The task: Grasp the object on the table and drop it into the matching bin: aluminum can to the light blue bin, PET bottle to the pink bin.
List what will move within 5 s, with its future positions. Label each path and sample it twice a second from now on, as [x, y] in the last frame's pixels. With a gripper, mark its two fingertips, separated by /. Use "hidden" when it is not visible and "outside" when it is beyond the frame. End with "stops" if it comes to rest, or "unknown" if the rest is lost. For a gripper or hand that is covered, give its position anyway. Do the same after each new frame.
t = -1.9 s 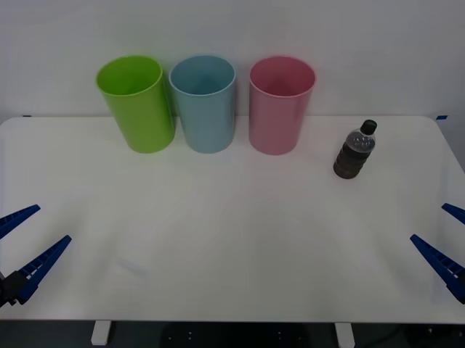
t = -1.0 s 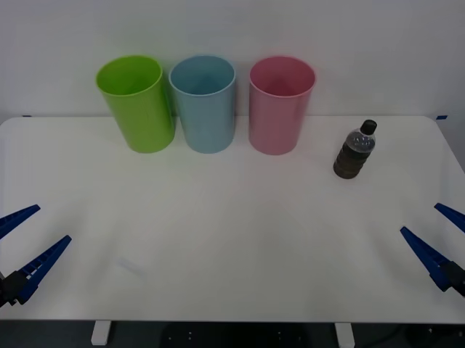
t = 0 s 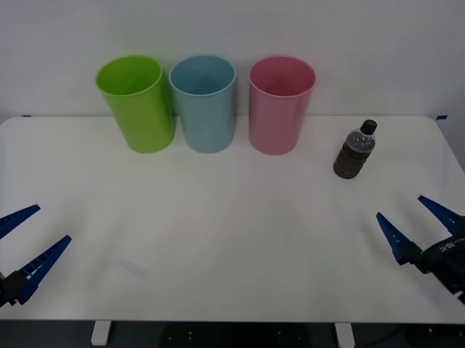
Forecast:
robot's right gripper: [382, 215]/[420, 199] [369, 206]/[406, 194] [355, 193]/[392, 183] [345, 185]/[383, 176] [336, 171]/[371, 164] [332, 160]/[367, 154] [329, 153]/[365, 148] [332, 153]/[362, 148] [343, 150]/[350, 149] stops

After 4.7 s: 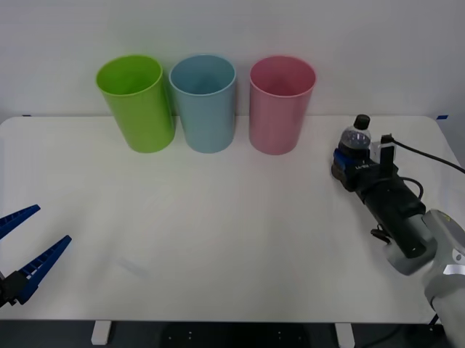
PET bottle with black cap: [352, 149] [353, 149] [355, 148] [355, 138] [353, 108] [348, 70] [335, 48] [319, 36] [305, 29] [296, 27] [281, 72]
robot's right gripper: [342, 148]/[350, 147] [342, 152]/[350, 151] [345, 156]/[352, 155] [341, 138]/[348, 137] [337, 106]/[343, 105] [332, 69]/[338, 67] [319, 48]/[326, 45] [304, 37]/[312, 34] [292, 32]/[299, 30] [283, 29]/[291, 27] [269, 34]/[303, 24]

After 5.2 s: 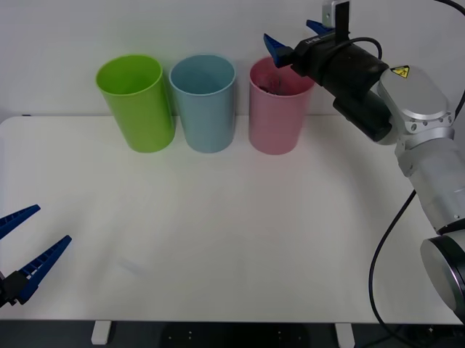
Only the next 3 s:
robot's right gripper: [267, 34]/[305, 23] [270, 38]/[310, 25] [279, 62]/[318, 46] [293, 104]/[331, 81] [317, 148]/[354, 117] [338, 182]/[372, 148] [353, 198]/[384, 167]

